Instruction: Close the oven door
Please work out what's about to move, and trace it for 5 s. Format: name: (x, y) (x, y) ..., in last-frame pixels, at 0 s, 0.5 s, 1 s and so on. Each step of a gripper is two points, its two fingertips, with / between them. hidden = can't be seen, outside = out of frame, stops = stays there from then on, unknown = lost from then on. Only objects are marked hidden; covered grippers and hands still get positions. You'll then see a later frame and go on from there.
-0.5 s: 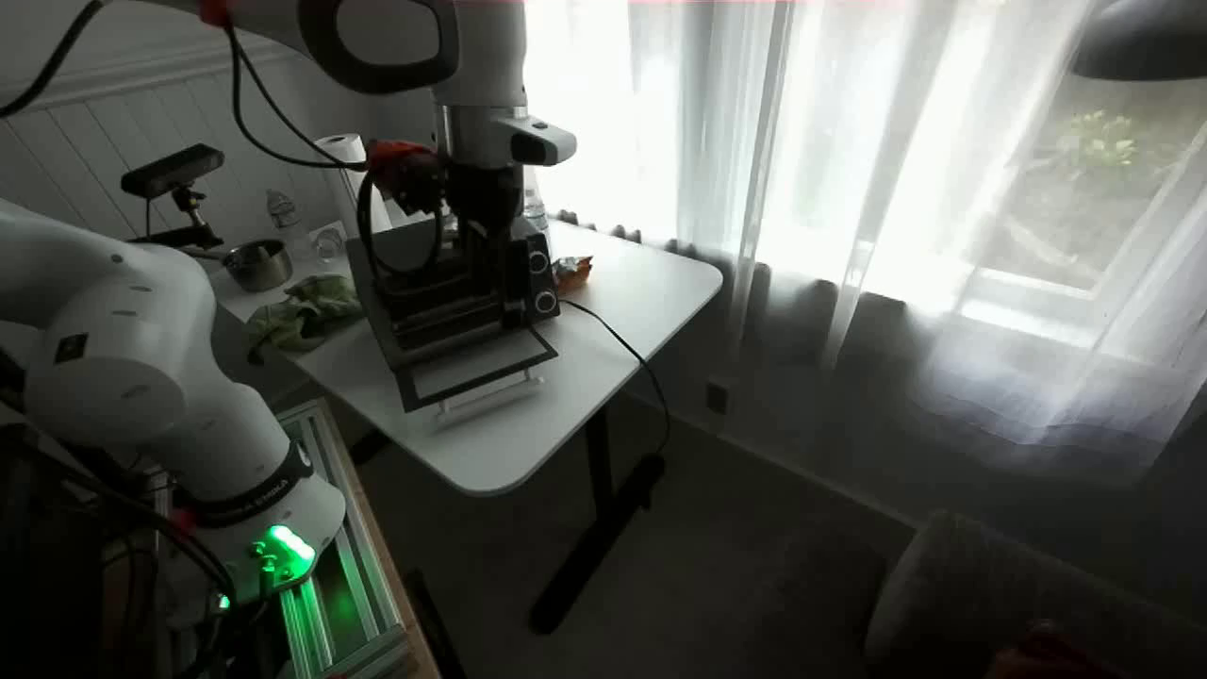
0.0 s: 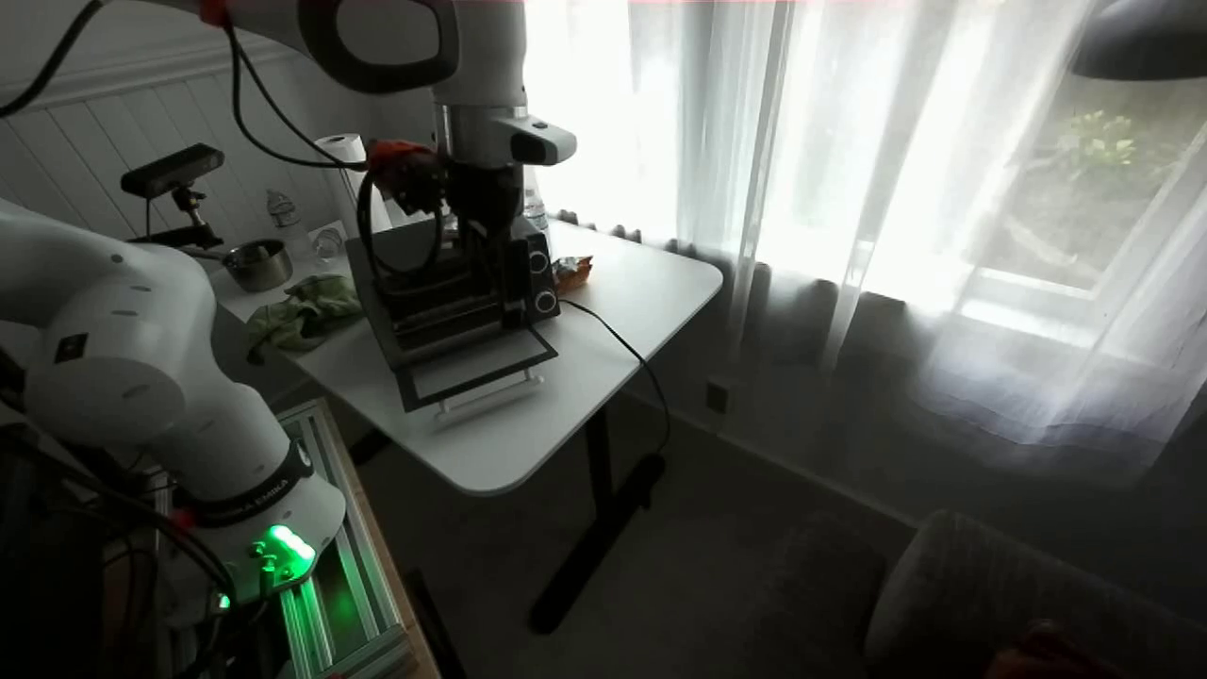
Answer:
gripper: (512, 326)/(486, 297) (499, 341)/(470, 311) (508, 356)/(474, 324) (532, 343)/(493, 315) (528, 342)/(488, 313) (524, 352)/(486, 321) (542, 367)/(507, 334) (550, 368)/(519, 333) stops

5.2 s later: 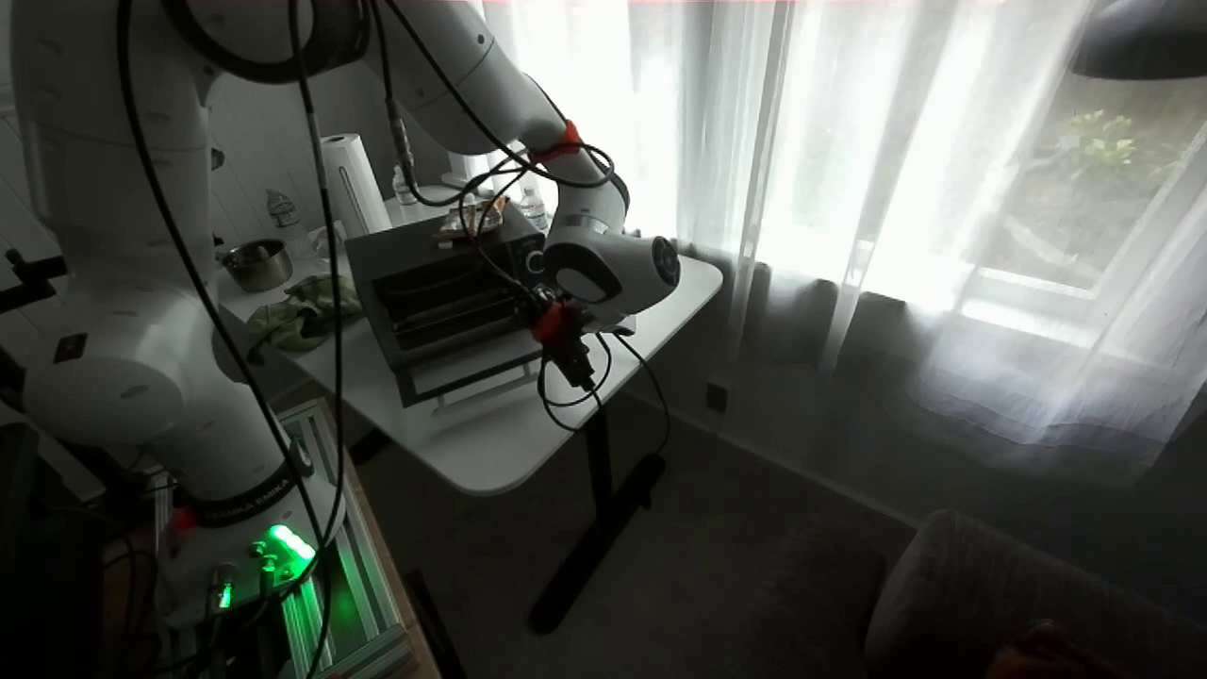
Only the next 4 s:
glass oven door: (471, 362) (471, 352) (469, 339) (465, 327) (461, 316) (456, 310) stops
gripper: (542, 362)/(514, 324) (532, 339)/(501, 303) (520, 316)/(482, 285) (511, 296)/(467, 275) (510, 287)/(464, 280) (501, 274)/(454, 274) (501, 259)/(451, 254) (501, 279)/(449, 259) (519, 288)/(469, 261)

